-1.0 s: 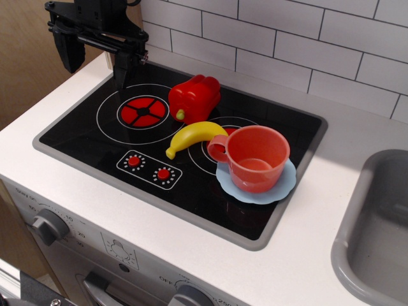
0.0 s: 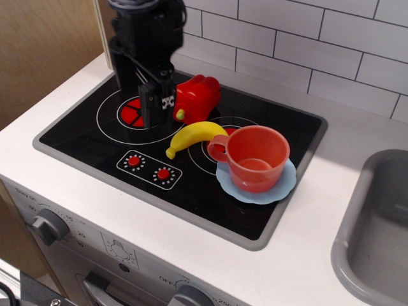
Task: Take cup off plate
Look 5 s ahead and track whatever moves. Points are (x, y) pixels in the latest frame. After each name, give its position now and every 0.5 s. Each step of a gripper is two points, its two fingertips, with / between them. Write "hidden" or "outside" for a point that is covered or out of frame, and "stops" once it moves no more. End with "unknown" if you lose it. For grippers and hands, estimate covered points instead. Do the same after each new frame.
red plastic cup: (253, 157) (253, 157) (254, 157) (257, 158) (259, 159) (242, 152) (224, 145) (165, 139) (170, 148) (182, 162) (185, 166)
black robot gripper: (129, 101)/(152, 128) (177, 117)/(187, 148) (213, 129)/(212, 162) (216, 147)/(214, 171) (220, 164)/(215, 179) (200, 160)/(195, 175) (180, 156)/(174, 170) (122, 151)/(115, 165) (130, 160)/(122, 175) (146, 172)/(139, 190) (147, 163)/(140, 195)

